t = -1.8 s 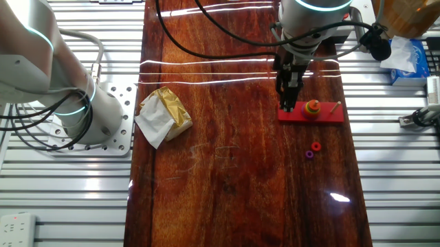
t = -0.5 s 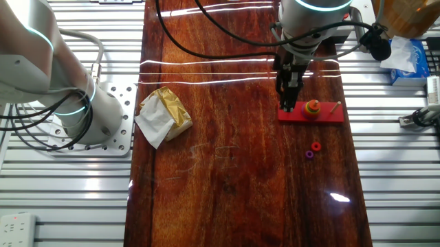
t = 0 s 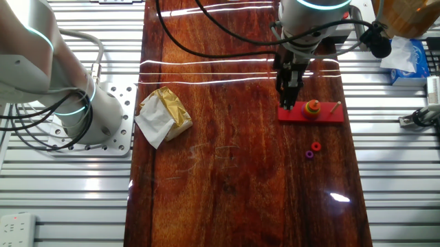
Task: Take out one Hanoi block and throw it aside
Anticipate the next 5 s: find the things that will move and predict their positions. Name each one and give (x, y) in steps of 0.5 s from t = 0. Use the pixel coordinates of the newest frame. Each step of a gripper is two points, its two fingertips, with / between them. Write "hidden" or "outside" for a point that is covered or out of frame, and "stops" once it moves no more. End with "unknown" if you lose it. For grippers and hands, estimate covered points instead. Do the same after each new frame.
gripper: (280, 70)/(284, 105) (278, 80)/(283, 99) (281, 89)/(282, 91) (289, 94)/(289, 94) (304, 97)/(304, 97) (319, 95)/(319, 95) (321, 100)/(321, 100) (323, 101)/(323, 101) (324, 100)/(324, 100) (322, 93)/(323, 103) (320, 92)/(321, 105)

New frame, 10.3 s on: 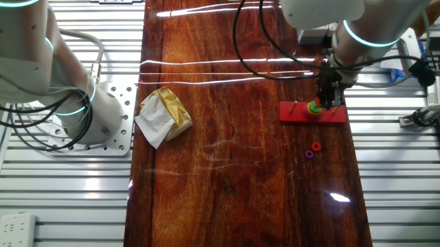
orange Hanoi ring: (319, 101) (320, 99) (320, 108) (318, 123) (315, 131) (313, 131) (312, 132) (308, 137) stops
gripper: (319, 96)/(320, 104) (319, 95)/(321, 104) (319, 105)/(321, 114) (316, 122)/(319, 131) (312, 126)/(315, 135) (312, 126)/(314, 135) (312, 126)/(315, 135) (311, 123)/(315, 137) (311, 123)/(315, 137) (314, 118)/(318, 138) (311, 104)/(315, 125)

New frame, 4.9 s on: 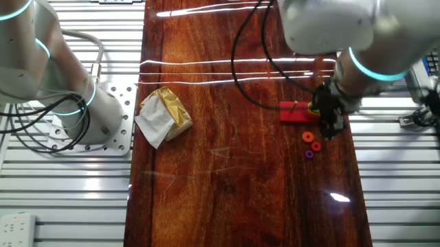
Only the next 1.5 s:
gripper: (313, 111)/(319, 132) (304, 95)/(307, 115) (300, 92)/(301, 105) (300, 98)/(301, 100)

